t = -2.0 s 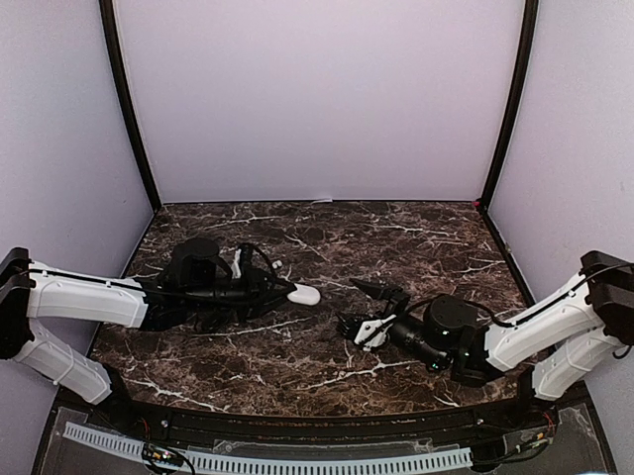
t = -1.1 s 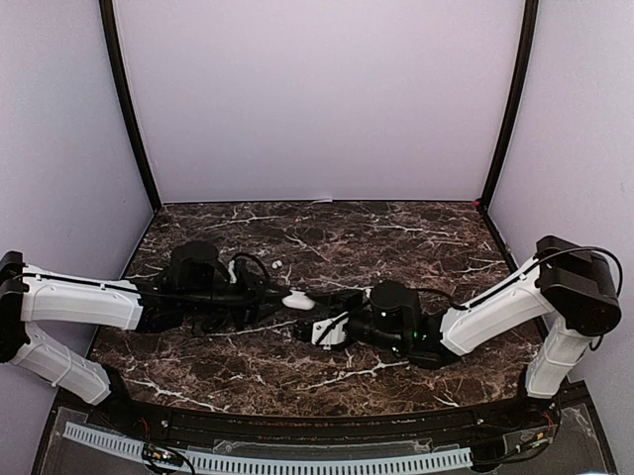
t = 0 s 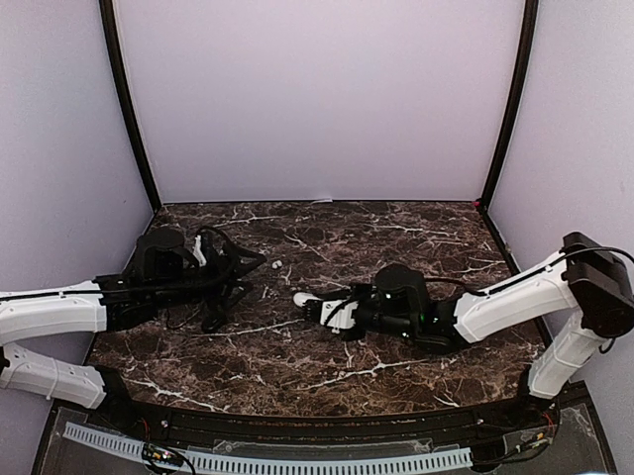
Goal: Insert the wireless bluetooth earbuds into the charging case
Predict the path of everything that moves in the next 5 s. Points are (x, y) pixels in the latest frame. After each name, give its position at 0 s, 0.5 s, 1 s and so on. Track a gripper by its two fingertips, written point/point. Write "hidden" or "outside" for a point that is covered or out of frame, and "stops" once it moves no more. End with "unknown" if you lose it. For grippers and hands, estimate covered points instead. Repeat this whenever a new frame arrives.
white charging case: (308, 300) (328, 308) (344, 332) (337, 352) (319, 356) (325, 349) (322, 352) (321, 351) (339, 350) (330, 338) (321, 327)
robot's left gripper: (251, 284)/(264, 258) (246, 277)/(256, 298) (280, 308)/(285, 339) (306, 345)/(303, 376) (310, 351)/(307, 374) (305, 346)/(301, 376) (301, 336)/(301, 367) (302, 337)/(301, 363) (289, 301)/(287, 320) (296, 321)/(301, 313) (298, 329)/(304, 318)
robot's right gripper: (315, 308)/(316, 298) (337, 319)/(338, 309) (348, 339)/(350, 330) (343, 360)/(343, 352) (325, 366)/(325, 357) (330, 359)/(329, 349) (328, 362)/(328, 353) (322, 360)/(321, 350) (345, 353)/(343, 344) (332, 327)/(329, 321) (322, 320)/(320, 315)

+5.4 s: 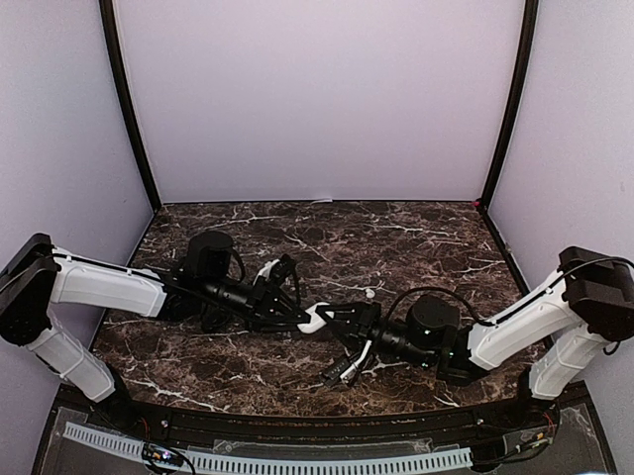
white charging case: (314, 318) (310, 307) (304, 286) (304, 269) (310, 264) (309, 263) (311, 266) (313, 268) (328, 284) (331, 309) (325, 336)
robot's left gripper: (306, 326)/(307, 322) (303, 319)/(304, 314) (293, 290)/(293, 288) (298, 279)/(300, 279) (303, 273)/(304, 274) (303, 273)/(303, 273) (304, 276)/(305, 276) (306, 278)/(306, 279) (276, 275)/(279, 291) (286, 308)/(280, 337) (301, 333)/(296, 359)
robot's right gripper: (319, 318)/(317, 313) (332, 340)/(334, 312) (332, 344)/(348, 282) (323, 311)/(335, 298) (328, 287)/(334, 284) (320, 269)/(326, 265) (315, 271)/(320, 268) (317, 268)/(319, 267) (332, 286)/(335, 282) (334, 312)/(336, 305) (327, 339)/(328, 331)

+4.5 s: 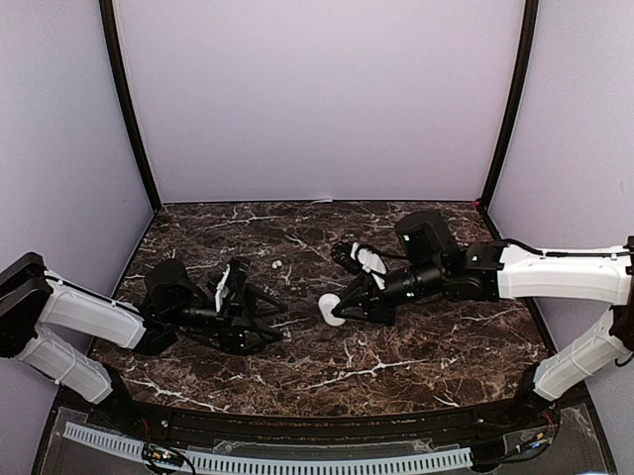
white charging case: (331, 309) (325, 336) (315, 345) (309, 347) (308, 347) (306, 347) (305, 347) (302, 345) (298, 341) (266, 299) (240, 273)
robot's left gripper: (286, 308)/(280, 337) (301, 333)/(296, 359) (300, 339)/(298, 358) (301, 338)/(300, 351) (302, 340)/(301, 350) (303, 342)/(302, 350) (301, 346)/(300, 355) (301, 347)/(299, 356) (296, 341)/(294, 350) (258, 298)/(259, 303) (225, 260)/(228, 264)
robot's right gripper: (334, 312)/(336, 305) (327, 339)/(328, 331) (315, 347)/(316, 340) (311, 348)/(311, 341) (311, 350)/(311, 343) (307, 348)/(307, 340) (315, 343)/(318, 329) (328, 326)/(333, 312) (328, 325)/(333, 310) (315, 304)/(327, 295) (272, 272)/(295, 265)

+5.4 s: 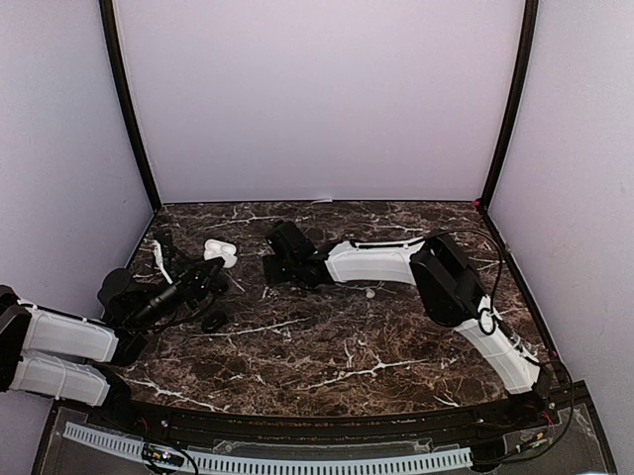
white charging case: (220, 253) (220, 255) (220, 256) (221, 257) (221, 258) (222, 258) (223, 259) (223, 260) (227, 264) (244, 282) (266, 296)
robot's left gripper: (216, 257)/(220, 259) (216, 259)/(220, 261) (216, 260)/(220, 263) (216, 260)/(220, 263) (217, 261)/(220, 264) (217, 261)/(221, 264) (218, 263)/(222, 266) (218, 263)/(222, 266) (222, 268)/(226, 271) (241, 286)/(244, 289) (262, 298)/(264, 303)
robot's right gripper: (269, 268)/(292, 264) (267, 265)/(289, 262) (268, 262)/(283, 260) (273, 263)/(281, 263) (310, 299)/(317, 297) (307, 309)/(330, 299) (273, 294)/(296, 284) (283, 283)/(292, 281) (310, 290)/(318, 288) (370, 311)/(378, 309) (375, 331)/(384, 327)

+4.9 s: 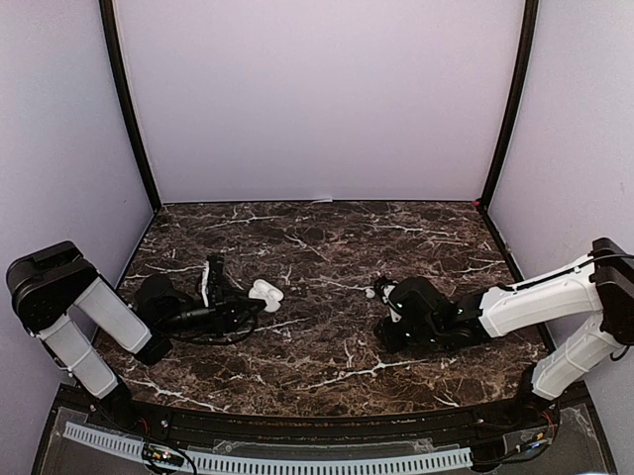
white charging case: (266, 295) (270, 301) (270, 303) (270, 304) (271, 305) (271, 305) (274, 309) (282, 320) (285, 336) (286, 342) (286, 342)
white earbud: hidden (371, 340) hidden hidden hidden hidden hidden (361, 330) (343, 332) (312, 345) (297, 348)
robot's left gripper: (261, 297)/(263, 302) (266, 303)/(267, 308) (266, 305)/(268, 310) (267, 305)/(268, 311) (267, 307)/(268, 313) (267, 306)/(268, 312) (268, 308)/(269, 314) (279, 322)/(278, 329) (283, 338)/(280, 345) (283, 342)/(280, 349) (284, 343)/(281, 350)
robot's right gripper: (376, 331)/(384, 327) (379, 324)/(392, 319) (370, 334)/(374, 330) (367, 344)/(372, 340) (367, 341)/(374, 336) (373, 336)/(378, 333) (378, 327)/(379, 327) (365, 330)/(365, 330) (347, 332)/(347, 332) (317, 347)/(317, 347) (299, 347)/(299, 347)

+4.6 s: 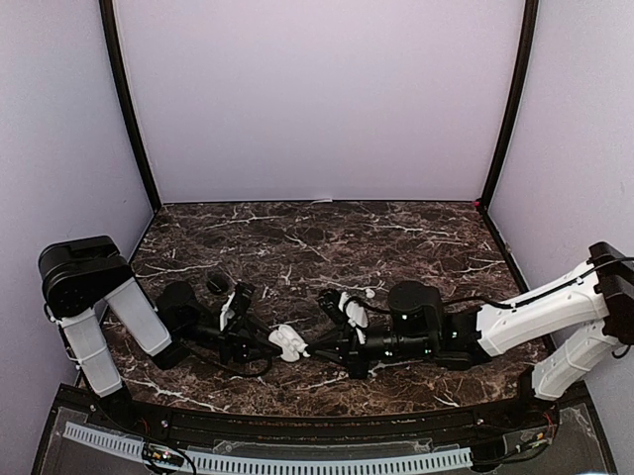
white earbud: (303, 349) (294, 347) (293, 347) stops
robot's right gripper: (308, 350)/(308, 349) (298, 348)/(298, 348) (297, 350)/(298, 348) (297, 352)/(299, 345) (314, 338)/(318, 331) (375, 296)/(379, 294) (379, 295)/(383, 294) (378, 294)/(381, 293) (372, 290)/(377, 290) (375, 288)/(380, 288) (371, 286)/(376, 286)

